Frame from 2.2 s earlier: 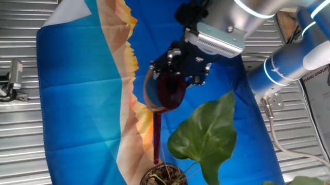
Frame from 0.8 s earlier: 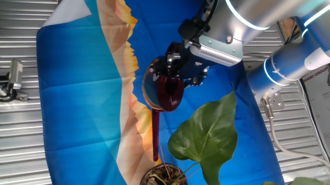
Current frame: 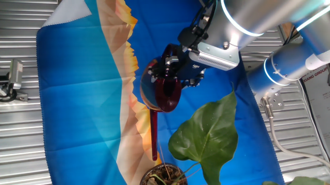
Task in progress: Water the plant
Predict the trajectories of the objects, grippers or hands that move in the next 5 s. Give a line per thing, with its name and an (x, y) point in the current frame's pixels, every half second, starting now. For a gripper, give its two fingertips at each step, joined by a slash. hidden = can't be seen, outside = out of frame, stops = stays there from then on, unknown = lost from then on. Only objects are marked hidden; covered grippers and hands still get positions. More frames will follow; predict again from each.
black robot gripper: (154, 76)/(176, 87) (153, 76)/(175, 87) (152, 76)/(174, 87) (151, 76)/(173, 87) (150, 78)/(173, 88) (150, 79)/(173, 89) (150, 80)/(173, 89) (150, 81)/(172, 90) stops

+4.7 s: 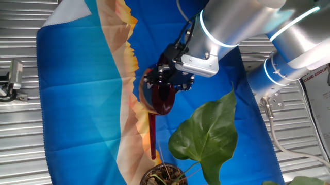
dark red watering can: (156, 96) (156, 96) (156, 98) (156, 97) (157, 96) (157, 96) (157, 95) (155, 91) (154, 87) stops
black robot gripper: (150, 82)/(171, 91) (150, 83)/(171, 92) (150, 84)/(171, 93) (150, 84)/(171, 93) (150, 82)/(171, 91) (150, 82)/(171, 91) (149, 82)/(172, 91) (146, 79)/(175, 91) (143, 77)/(178, 90) stops

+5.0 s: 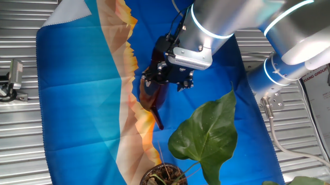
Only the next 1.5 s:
black robot gripper: (143, 77)/(178, 90) (144, 70)/(182, 83) (145, 65)/(185, 80) (146, 63)/(186, 79)

